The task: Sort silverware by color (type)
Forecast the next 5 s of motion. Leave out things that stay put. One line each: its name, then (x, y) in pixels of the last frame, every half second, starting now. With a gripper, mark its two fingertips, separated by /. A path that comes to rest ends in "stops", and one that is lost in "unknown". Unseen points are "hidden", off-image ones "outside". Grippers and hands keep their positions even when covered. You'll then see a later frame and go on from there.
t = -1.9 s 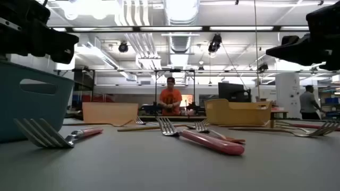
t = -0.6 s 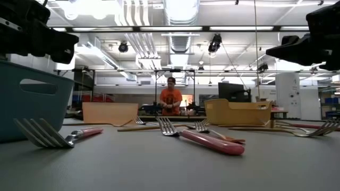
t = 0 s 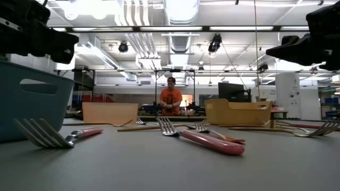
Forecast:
robot's left gripper: (78, 41)/(78, 41) (78, 41)/(78, 41) (78, 41)/(78, 41) (78, 41)/(78, 41) (78, 41)/(78, 41) outside outside (109, 10)/(109, 10) (113, 20)/(113, 20) (113, 22)/(113, 22) (114, 23)/(114, 23)
robot's right gripper: (267, 65)/(266, 64) (267, 65)/(266, 64) (267, 65)/(266, 64) (267, 65)/(266, 64) (267, 63)/(266, 63) (263, 23)/(263, 24) (250, 34)/(250, 35) (249, 38)/(249, 39) (238, 38)/(238, 39) (219, 41)/(220, 42) (229, 73)/(229, 73)

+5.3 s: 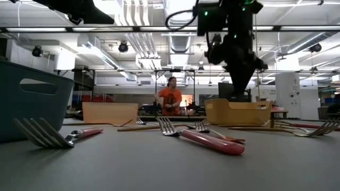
gold fork: (245, 125) (245, 125) (245, 125) (246, 125) (245, 124) (240, 112) (228, 74) (218, 62) (230, 84) (240, 89) (246, 90)
robot's right gripper: (240, 97)/(241, 97) (243, 114)/(248, 113) (241, 119)/(246, 116) (239, 129)/(244, 125) (238, 130)/(239, 130) (229, 112)/(230, 112) (210, 61)/(210, 61) (210, 54)/(211, 54) (225, 76)/(225, 76) (238, 82)/(238, 82) (244, 85)/(244, 85)

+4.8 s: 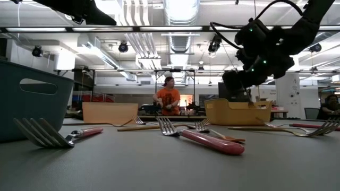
gold fork: (245, 90) (247, 91) (248, 91) (248, 91) (248, 91) (248, 91) (246, 90) (241, 87) (239, 86) (246, 90) (245, 90)
robot's right gripper: (243, 85)/(243, 85) (244, 85)/(244, 85) (245, 85)/(245, 85) (245, 86)/(245, 86) (245, 86)/(245, 86) (245, 86)/(245, 86) (245, 86)/(245, 86) (234, 75)/(234, 75) (235, 78)/(235, 78) (242, 86)/(242, 86) (241, 85)/(242, 85)

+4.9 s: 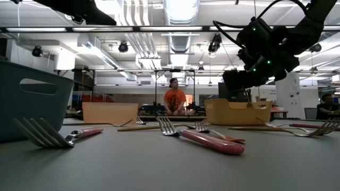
gold fork: (246, 90) (240, 89) (236, 89) (234, 92) (234, 97) (233, 101) (233, 102) stops
robot's right gripper: (242, 86)/(242, 86) (237, 83)/(237, 83) (232, 82)/(232, 82) (231, 84)/(231, 84) (233, 90)/(233, 90) (233, 102)/(234, 102) (232, 101)/(232, 101) (231, 99)/(231, 99) stops

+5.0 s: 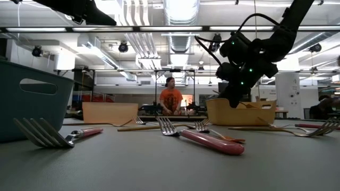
robot's left gripper: (116, 25)/(116, 25) (116, 25)/(116, 25) (116, 25)/(116, 25) (116, 25)/(116, 25) (116, 25)/(116, 25) (114, 35)/(114, 35) (117, 31)/(117, 31) stops

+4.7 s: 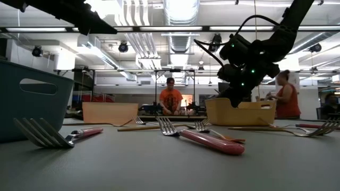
robot's left gripper: (117, 33)/(117, 33) (117, 33)/(117, 33) (117, 33)/(117, 33) (117, 33)/(117, 33) (117, 33)/(117, 33) (117, 33)/(117, 33) (117, 32)/(117, 32) (118, 31)/(118, 31) (124, 21)/(124, 21) (134, 30)/(134, 30) (138, 39)/(138, 39)
robot's right gripper: (229, 102)/(230, 101) (229, 103)/(229, 102) (229, 104)/(229, 103) (228, 104)/(230, 103) (226, 101)/(228, 100) (215, 89)/(217, 88) (208, 77)/(210, 76) (221, 73)/(223, 72) (228, 76)/(230, 76) (228, 82)/(229, 82) (228, 82)/(229, 82)

